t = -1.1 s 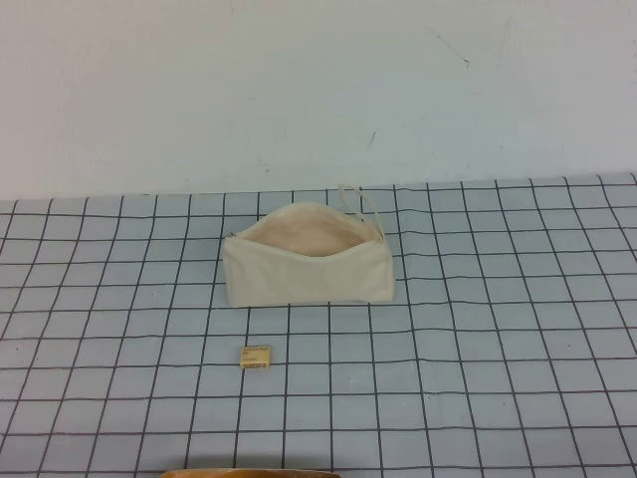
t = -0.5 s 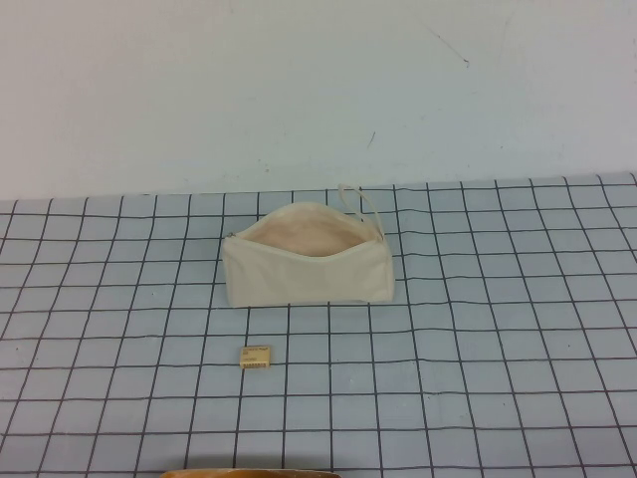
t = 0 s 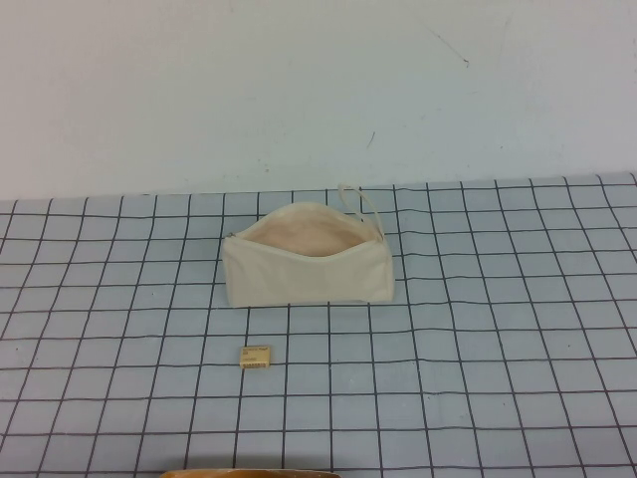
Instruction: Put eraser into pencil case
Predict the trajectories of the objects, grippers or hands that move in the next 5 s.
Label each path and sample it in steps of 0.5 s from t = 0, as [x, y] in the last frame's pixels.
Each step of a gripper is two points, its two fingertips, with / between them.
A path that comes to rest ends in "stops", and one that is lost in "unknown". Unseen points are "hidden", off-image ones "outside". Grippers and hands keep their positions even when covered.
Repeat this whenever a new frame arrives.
robot's left gripper: outside [3, 426]/[3, 426] [64, 331]/[64, 331] [132, 313]/[132, 313] [226, 326]/[257, 340] [232, 355]/[278, 367] [247, 358]/[272, 363] [273, 261]/[298, 271] [300, 212]/[323, 221] [283, 195]/[321, 211] [291, 180]/[292, 181]

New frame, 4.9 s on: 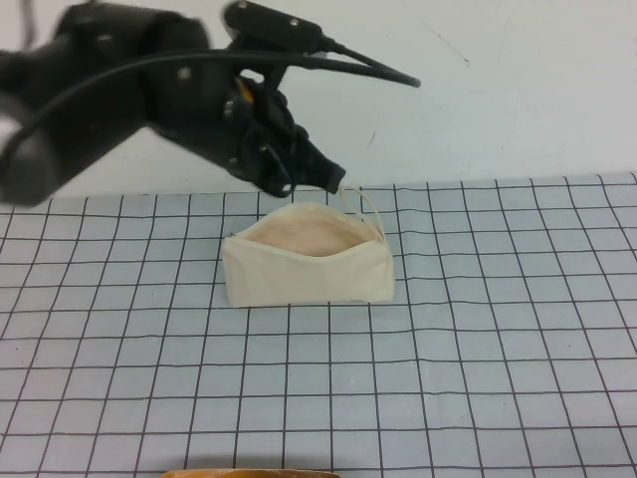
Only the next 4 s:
robot's left gripper: [297, 171]/[298, 172] [221, 276]/[221, 276] [48, 313]/[48, 314] outside outside outside stops

